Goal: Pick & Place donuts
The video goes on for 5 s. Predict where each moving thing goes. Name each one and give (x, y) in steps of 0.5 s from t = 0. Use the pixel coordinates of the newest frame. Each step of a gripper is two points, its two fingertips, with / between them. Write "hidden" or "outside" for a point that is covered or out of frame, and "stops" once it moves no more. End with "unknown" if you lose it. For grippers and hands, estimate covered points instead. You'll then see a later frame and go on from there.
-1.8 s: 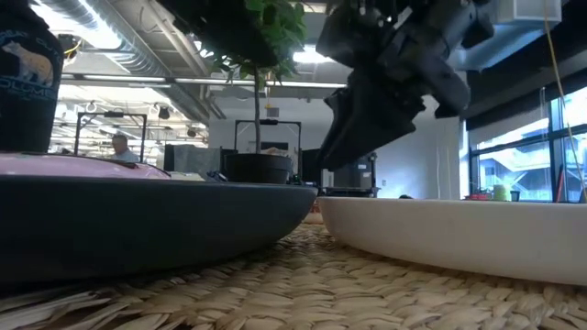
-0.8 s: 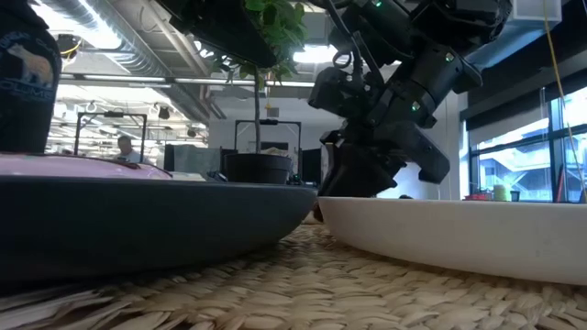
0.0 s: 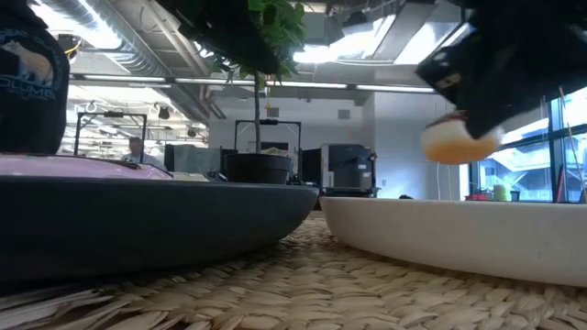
small white donut with red-brown topping: (460, 139) (522, 187) (521, 195) hidden hidden hidden hidden hidden hidden hidden hidden
robot's left gripper: (272, 70)/(276, 70) (273, 72)/(276, 71) (273, 72)/(276, 71) (273, 72)/(276, 71) (273, 72)/(276, 71) (273, 71)/(277, 70) (277, 68)/(281, 66) (277, 68)/(280, 65) (277, 68)/(280, 66) (281, 64)/(285, 60) (308, 89)/(318, 83)
robot's right gripper: (469, 137)/(461, 139) (529, 190)/(519, 191) (531, 195)/(517, 197) outside/(532, 207) (549, 150)/(504, 159) (520, 182)/(498, 181) (488, 140)/(484, 141) (483, 196)/(488, 194) (495, 214)/(499, 212) (493, 221)/(494, 219) (399, 140)/(399, 139)

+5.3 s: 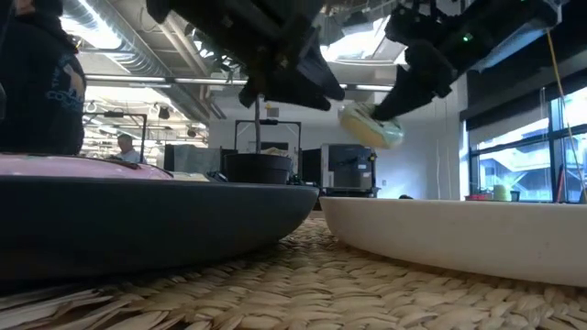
mint green frosted donut: (371, 125) (366, 115) (364, 114) (359, 112) (358, 112) (347, 104) (300, 70) (253, 36) (211, 16) (218, 49) (234, 91)
robot's left gripper: (329, 107)/(341, 99) (337, 106)/(349, 97) (338, 101)/(351, 92) (331, 105)/(352, 91) (328, 108)/(345, 98) (332, 105)/(339, 101) (328, 107)/(331, 106) (269, 33)/(270, 29) outside (183, 59)/(185, 53) (206, 63)/(209, 57)
robot's right gripper: (371, 120)/(372, 120) (363, 110)/(363, 111) (362, 110)/(363, 110) (361, 109)/(362, 109) (360, 107)/(361, 108) (360, 106)/(360, 107) (367, 85)/(368, 86) (404, 78)/(403, 82) (402, 83)/(402, 86) stops

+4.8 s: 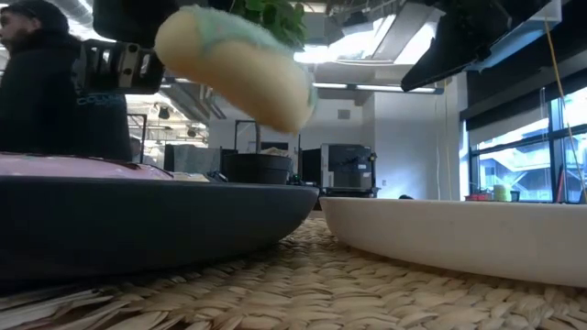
mint green frosted donut: (236, 69) (231, 124) (225, 136) (224, 141) (219, 146) (217, 152) (215, 159) stops
robot's left gripper: (202, 55)/(205, 49) (199, 103)/(202, 98) (193, 114)/(197, 106) (194, 116)/(200, 103) (191, 123)/(205, 95) (210, 133)/(226, 100) (199, 150)/(214, 120) (171, 100)/(183, 70) outside outside outside

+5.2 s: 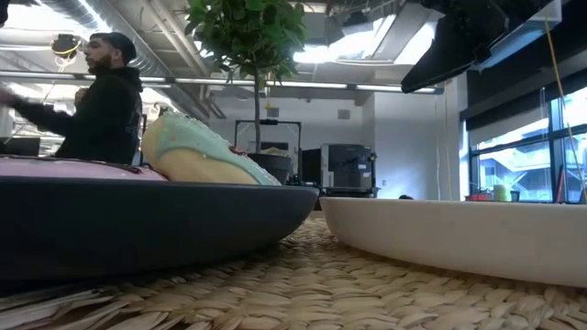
small white donut with orange topping: hidden hidden hidden (62, 27) (260, 51) (309, 36) (309, 36) (315, 39) (352, 48) (447, 75) (505, 105)
robot's left gripper: outside outside outside (84, 33)/(83, 32) (254, 41)/(255, 41) (305, 29)/(305, 29) (306, 27)/(306, 27) (303, 31)/(305, 32) (291, 27)/(295, 27) stops
robot's right gripper: (403, 86)/(403, 90) (403, 86)/(403, 90) (403, 86)/(403, 90) (393, 72)/(393, 77) (357, 65)/(358, 68) (335, 60)/(338, 62) (324, 36)/(327, 44) (325, 47)/(325, 47) (363, 51)/(363, 51) (501, 74)/(500, 74) (526, 116)/(526, 117)

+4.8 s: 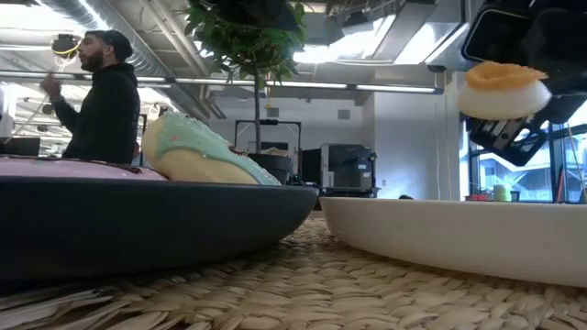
small white donut with orange topping: (504, 91) (506, 126) (509, 161) (500, 171) (499, 173) (501, 175) (486, 179) (475, 182) stops
robot's left gripper: (292, 25)/(294, 26) (294, 28)/(297, 28) (295, 27)/(297, 28) (295, 27)/(297, 28) (297, 27)/(300, 27) (302, 25)/(305, 25) (302, 25)/(305, 25) (302, 25)/(305, 25) (309, 28)/(311, 28) (306, 36)/(309, 36) (306, 38)/(309, 38)
robot's right gripper: (521, 95)/(520, 96) (529, 161)/(528, 162) (525, 163)/(523, 166) (529, 152)/(508, 177) (530, 157)/(509, 185) (534, 166)/(517, 194) (516, 189)/(501, 204) (503, 145)/(486, 161) (465, 137)/(447, 143) (451, 112)/(422, 117) (475, 147)/(438, 147)

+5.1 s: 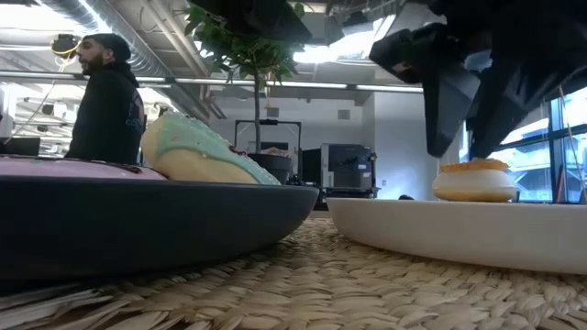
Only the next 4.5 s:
small white donut with orange topping: (475, 182) (482, 183) (488, 183) stops
chocolate drizzled donut: hidden hidden hidden hidden hidden hidden hidden hidden (404, 96) (383, 86)
robot's left gripper: (306, 38)/(308, 39) (305, 41)/(307, 41) (305, 41)/(307, 42) (306, 41)/(308, 42) (312, 40)/(314, 40) (312, 40)/(314, 41) (312, 42)/(314, 42) (317, 40)/(319, 40) (326, 37)/(329, 36) (317, 42)/(325, 39)
robot's right gripper: (477, 156)/(440, 154) (478, 188)/(442, 181) (494, 99)/(458, 101) outside outside outside outside outside (465, 89)/(465, 89) (386, 66)/(386, 66)

